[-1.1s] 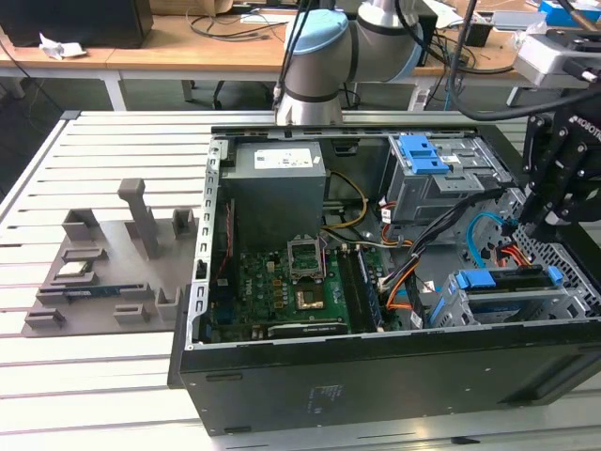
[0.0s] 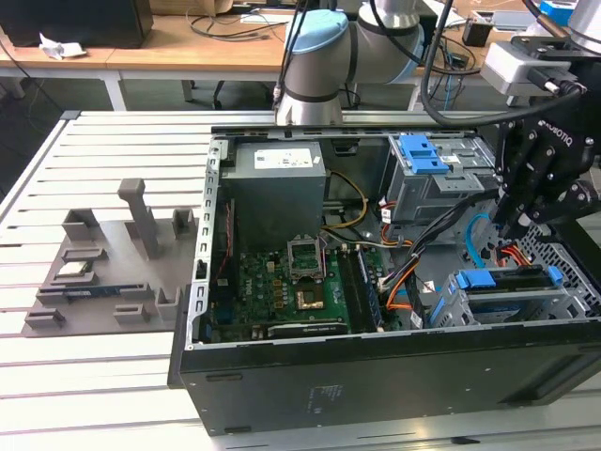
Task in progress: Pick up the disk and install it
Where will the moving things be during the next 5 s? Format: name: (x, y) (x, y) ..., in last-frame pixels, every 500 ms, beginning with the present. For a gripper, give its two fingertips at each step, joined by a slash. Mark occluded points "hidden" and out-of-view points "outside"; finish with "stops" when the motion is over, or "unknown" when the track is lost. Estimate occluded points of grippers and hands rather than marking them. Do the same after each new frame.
blue SATA cable: (481, 237) (482, 238) (482, 239) (484, 242) (485, 245) (487, 247) (488, 250) (489, 252) stops
gripper: (499, 221)/(508, 235) (502, 226)/(505, 230) (502, 227)/(505, 231) (511, 251)/(514, 255) (512, 258)/(515, 263) (509, 261)/(512, 266) (507, 263)/(510, 268) (511, 263)/(514, 267) (510, 267)/(513, 271) (508, 264)/(514, 274) (515, 248)/(521, 256)

